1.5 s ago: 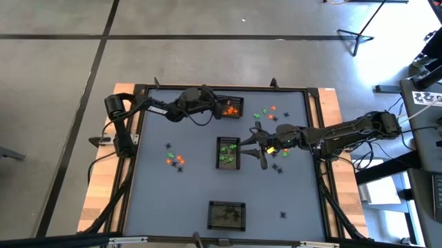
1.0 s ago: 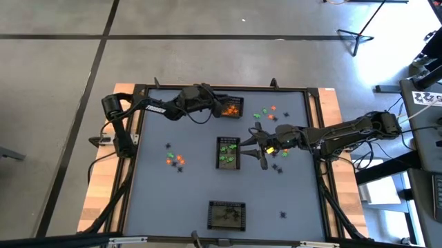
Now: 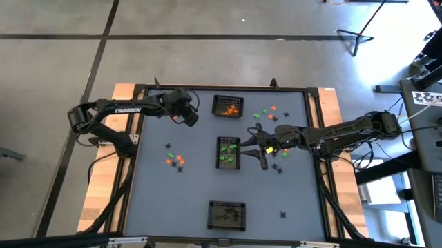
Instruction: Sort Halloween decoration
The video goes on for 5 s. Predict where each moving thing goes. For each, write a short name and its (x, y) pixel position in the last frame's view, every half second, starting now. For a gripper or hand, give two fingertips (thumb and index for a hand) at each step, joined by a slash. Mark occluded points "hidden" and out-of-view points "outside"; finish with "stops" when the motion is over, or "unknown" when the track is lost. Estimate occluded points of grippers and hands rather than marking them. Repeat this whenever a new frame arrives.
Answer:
robot's left gripper: (190, 108)/(192, 110) (183, 113)/(186, 115) (186, 114)/(189, 116) (186, 115)/(188, 117) (189, 118)/(189, 118) (188, 118)/(189, 118) (181, 115)/(185, 118) (183, 118)/(187, 120) (193, 118)/(193, 118) (223, 139)/(223, 139) (228, 143)/(229, 145)

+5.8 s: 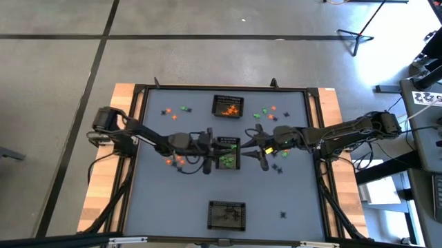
black toy spider: (275, 166) (275, 166) hidden hidden hidden hidden hidden (220, 216) stops
robot's left gripper: (231, 149)/(231, 152) (209, 152)/(209, 155) stops
robot's right gripper: (241, 154)/(241, 148) (246, 160)/(247, 154) (269, 168)/(271, 163) (274, 167)/(277, 162) (274, 169)/(277, 164) (274, 167)/(274, 166) (252, 188)/(252, 187) (236, 218)/(236, 217) (242, 217)/(240, 209) (277, 216)/(276, 209) (284, 223)/(283, 216)

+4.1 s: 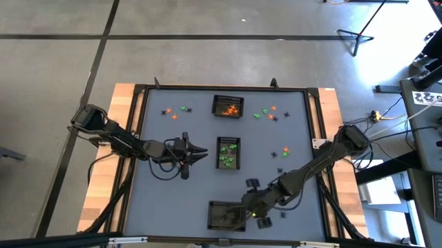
black toy spider: (283, 215) hidden hidden hidden hidden hidden hidden (236, 208) (225, 214) stops
robot's right gripper: (248, 213)/(246, 205) (282, 219)/(281, 211) (284, 224)/(284, 215) (284, 216)/(284, 208) (281, 209)/(281, 208) (277, 199)/(277, 199) (265, 196)/(265, 196) (237, 212)/(237, 212) (236, 218)/(234, 209) (248, 162)/(250, 152) (267, 114)/(273, 109)

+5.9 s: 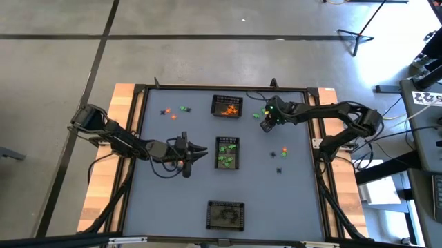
orange toy spider: hidden hidden hidden (238, 112) (230, 105) (221, 109) stops
robot's left gripper: (208, 150)/(208, 153) (208, 150)/(208, 153) (207, 152)/(208, 155) (207, 153)/(207, 156) (206, 151)/(207, 154) (206, 150)/(207, 153) (205, 146)/(206, 148) (206, 126)/(207, 128) (183, 115)/(185, 117) (181, 110)/(184, 114) (176, 105)/(180, 111)
robot's right gripper: (267, 121)/(272, 117) (268, 119)/(268, 119) (259, 119)/(259, 119) (238, 115)/(238, 115) (232, 105)/(232, 105) (227, 111)/(230, 107) (243, 125)/(244, 120) (255, 126)/(255, 122) stops

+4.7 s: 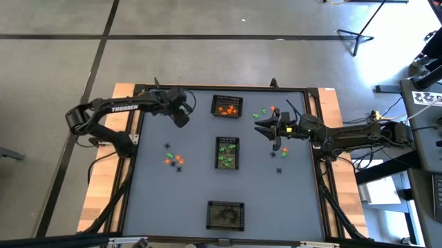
green toy spider: (182, 108) hidden hidden hidden hidden hidden (238, 152) (234, 152) (232, 154) stops
human hand: outside (145, 247)/(139, 242) (145, 240)/(147, 231) outside outside outside outside outside outside outside outside
robot's left gripper: (178, 107)/(182, 113) (179, 103)/(182, 110) (181, 105)/(182, 111) (182, 114)/(182, 114) (190, 116)/(190, 116) (223, 152)/(223, 152) (237, 156)/(237, 156) (232, 154)/(232, 154) (228, 152)/(229, 156) (192, 148)/(194, 152) (176, 161)/(177, 164)

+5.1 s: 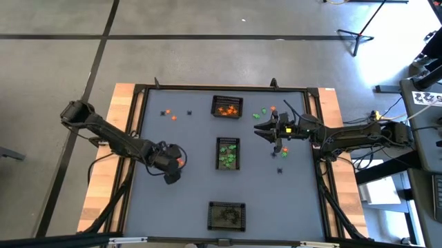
black toy spider: hidden hidden hidden hidden (196, 166) hidden (211, 150) (211, 150) hidden hidden hidden
robot's left gripper: (176, 163)/(178, 166) (179, 167)/(180, 170) (181, 169)/(182, 171) (187, 172)/(187, 172) (198, 175)/(198, 175) (197, 166)/(198, 171) (196, 164)/(197, 171) (205, 153)/(207, 160) (212, 145)/(214, 151) (211, 148)/(213, 154) (211, 153)/(211, 153)

